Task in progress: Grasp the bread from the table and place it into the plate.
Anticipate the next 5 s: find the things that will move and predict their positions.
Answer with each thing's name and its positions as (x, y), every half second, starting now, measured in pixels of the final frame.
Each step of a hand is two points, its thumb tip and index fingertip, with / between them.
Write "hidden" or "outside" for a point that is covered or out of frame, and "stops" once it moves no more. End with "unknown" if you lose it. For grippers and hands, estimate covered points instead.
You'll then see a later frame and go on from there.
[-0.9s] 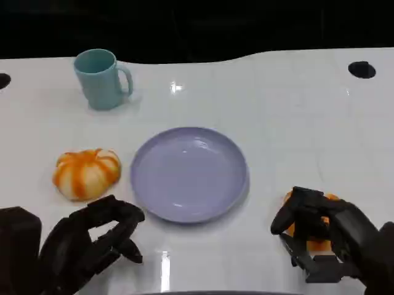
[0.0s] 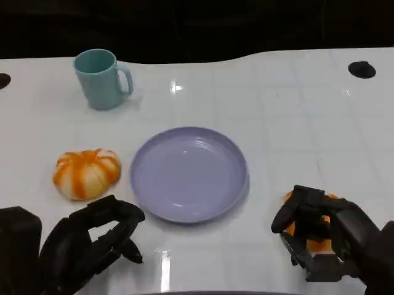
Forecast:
orange-striped bread bun: (316, 220) (316, 220) (316, 220) (316, 220) (316, 219) (315, 218) (310, 209) (305, 199) (294, 185) (266, 158) (228, 153)
left black robot hand: (134, 222)/(143, 219) (134, 223)/(144, 219) (137, 223)/(146, 220) (139, 224)/(149, 221) (140, 223)/(149, 220) (141, 223)/(150, 220) (142, 226)/(151, 223) (143, 230)/(152, 227) (144, 232)/(153, 229) (143, 231)/(152, 228) (142, 228)/(151, 225)
right black robot hand: (282, 233)/(274, 230) (295, 238)/(276, 200) (310, 248)/(281, 183) (319, 257)/(286, 186) (316, 252)/(285, 191) (312, 247)/(284, 197) (304, 236)/(281, 193) (297, 225)/(278, 189) (284, 211)/(269, 182) (256, 185)/(242, 157) (220, 178)/(205, 153)

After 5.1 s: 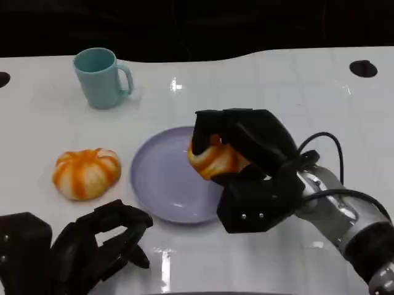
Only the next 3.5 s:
orange-striped bread bun: (220, 153) (203, 167) (180, 186) stops
right black robot hand: (212, 178)/(196, 153) (204, 186)/(174, 151) (200, 190)/(170, 145) (226, 201)/(199, 165) (252, 212)/(228, 185) (287, 229)/(272, 229) (294, 242)/(282, 240) (293, 244)/(281, 242)

